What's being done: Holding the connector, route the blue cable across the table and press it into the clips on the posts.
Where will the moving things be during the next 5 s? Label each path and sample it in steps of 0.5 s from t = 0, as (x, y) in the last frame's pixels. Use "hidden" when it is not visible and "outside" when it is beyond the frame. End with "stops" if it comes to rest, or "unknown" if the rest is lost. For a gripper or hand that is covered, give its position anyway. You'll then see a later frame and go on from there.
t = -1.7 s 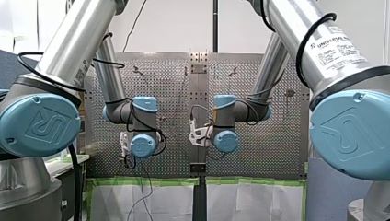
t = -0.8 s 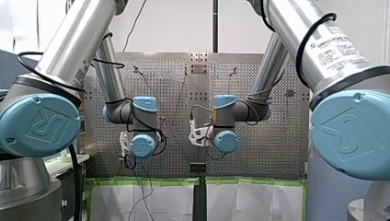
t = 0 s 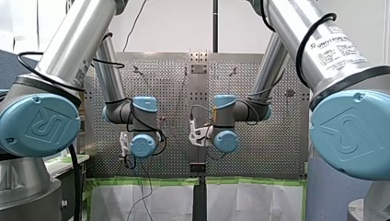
blue cable: (143, 181) (143, 181) (143, 181) (143, 181) (143, 181) (142, 181) (142, 181) (141, 183) (140, 184) (139, 179) (137, 171)
robot's left gripper: (159, 133) (159, 133) (159, 133) (159, 133) (159, 133) (159, 133) (159, 132) (156, 144) (153, 151) (155, 142) (147, 129)
robot's right gripper: (208, 132) (208, 132) (208, 132) (208, 132) (208, 132) (208, 132) (208, 132) (213, 141) (214, 145) (204, 127) (196, 99)

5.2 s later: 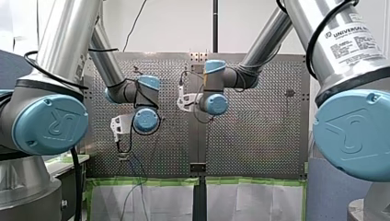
blue cable: (136, 167) (135, 160) (134, 154) (134, 150) (133, 147) (133, 144) stops
robot's left gripper: (144, 121) (128, 109) (131, 95) (134, 83) (131, 77) (131, 69) (128, 64) (129, 65) (126, 64) (123, 63) (121, 66)
robot's right gripper: (192, 102) (183, 103) (175, 93) (173, 86) (171, 81) (169, 79) (166, 77) (164, 74) (165, 75) (165, 75) (161, 75)

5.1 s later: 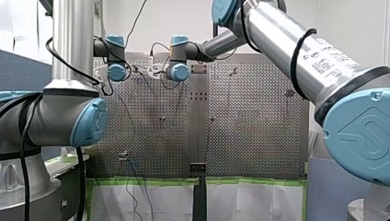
robot's left gripper: (121, 66) (119, 65) (121, 67) (123, 74) (122, 78) (122, 74) (126, 76) (126, 71) (133, 66) (137, 70) (141, 64)
robot's right gripper: (161, 73) (163, 72) (164, 74) (168, 75) (167, 76) (167, 76) (166, 76) (168, 76) stops

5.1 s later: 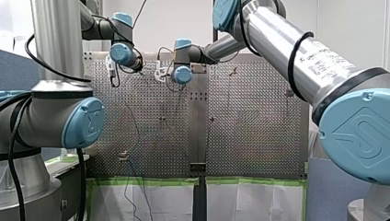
robot's left gripper: (140, 63) (143, 62) (145, 63) (148, 65) (149, 70) (148, 71) (145, 75) (145, 78) (146, 96) (141, 111) (143, 114)
robot's right gripper: (170, 77) (170, 77) (171, 77) (171, 77) (170, 77) (171, 77) (170, 80) (172, 91) (170, 97) (173, 104) (176, 110)

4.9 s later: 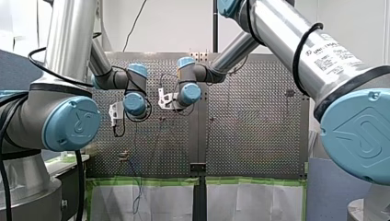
blue cable: (135, 140) (136, 137) (136, 136) (136, 134) (137, 132) (137, 131) (138, 129) stops
robot's left gripper: (143, 112) (146, 116) (149, 122) (151, 120) (149, 122) (151, 117) (150, 118) (150, 114) (148, 114) (144, 120) (146, 122)
robot's right gripper: (175, 108) (178, 120) (179, 118) (181, 117) (184, 122) (189, 123) (194, 122) (195, 119) (195, 117) (198, 118) (201, 118)

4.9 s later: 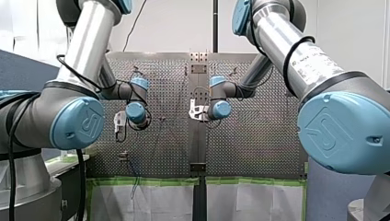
robot's left gripper: (145, 123) (150, 118) (156, 112) (169, 113) (172, 117) (175, 122) (173, 122) (172, 122) (170, 121) (169, 116) (170, 104)
robot's right gripper: (201, 118) (202, 119) (202, 119) (202, 119) (201, 119) (201, 119) (202, 119) (202, 119) (201, 119) (201, 112) (203, 104)

